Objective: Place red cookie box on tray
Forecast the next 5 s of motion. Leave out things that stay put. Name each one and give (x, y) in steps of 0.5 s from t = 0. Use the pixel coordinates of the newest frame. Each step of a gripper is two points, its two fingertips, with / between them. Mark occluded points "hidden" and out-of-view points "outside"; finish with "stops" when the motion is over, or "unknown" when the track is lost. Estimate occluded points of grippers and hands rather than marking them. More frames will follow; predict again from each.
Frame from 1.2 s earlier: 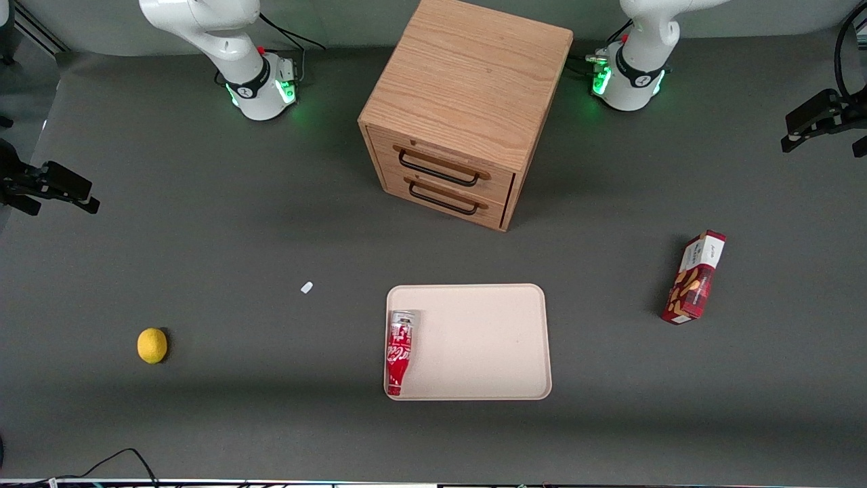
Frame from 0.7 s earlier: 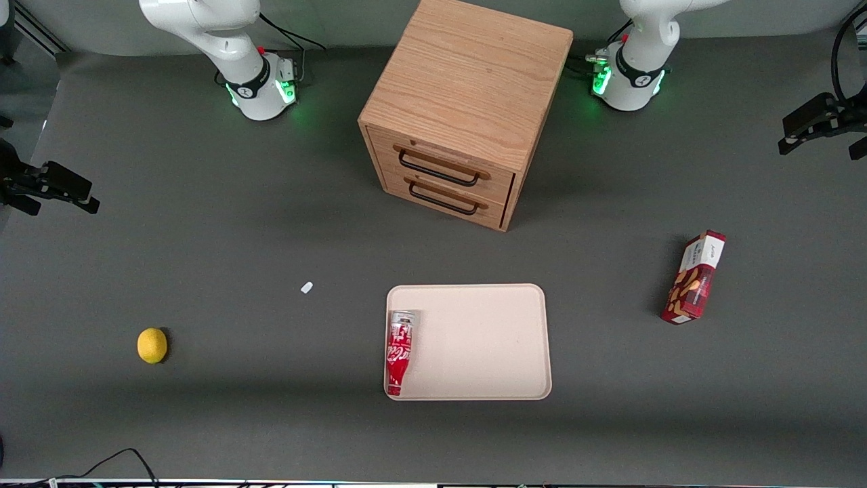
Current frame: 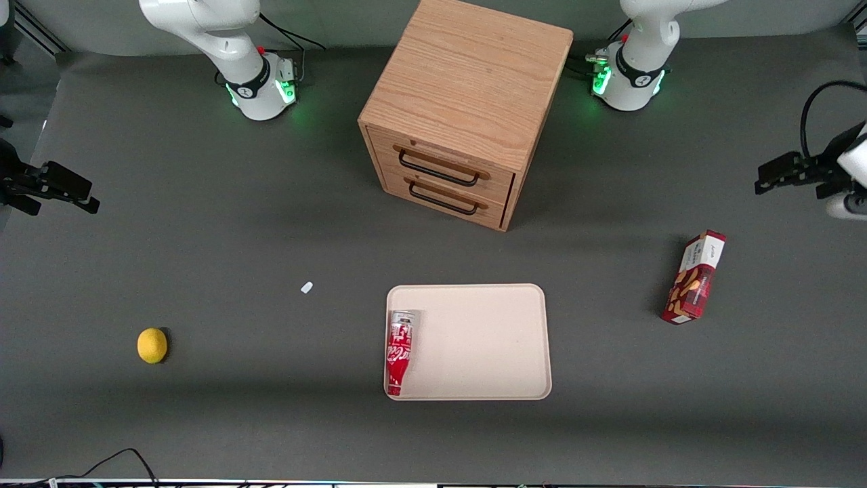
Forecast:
red cookie box: (694, 277) (694, 277) (694, 277) (694, 277) (694, 277) (694, 277) (718, 284) (709, 288) (650, 299) (596, 315) (542, 331)
gripper: (759, 188)/(816, 192) (732, 249)/(781, 258) (700, 270)/(743, 283) (680, 272)/(719, 286) (680, 272)/(710, 283) (689, 278)/(696, 280) (721, 284)/(728, 286) (716, 283)/(724, 284) (622, 305)/(630, 305) (560, 327)/(567, 327) (536, 332)/(542, 332)

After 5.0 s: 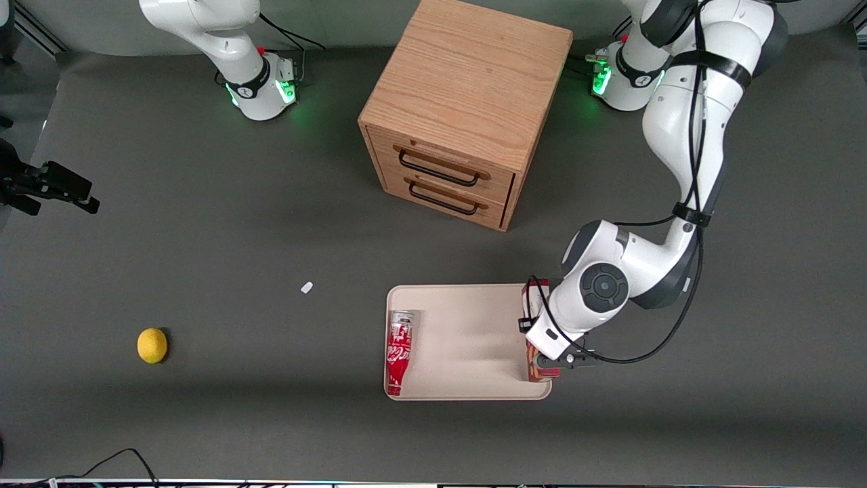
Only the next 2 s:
gripper: (536, 332)/(542, 332) (534, 334)/(544, 333) (522, 344)/(560, 341) (586, 334)/(631, 327) (682, 268)/(735, 261)

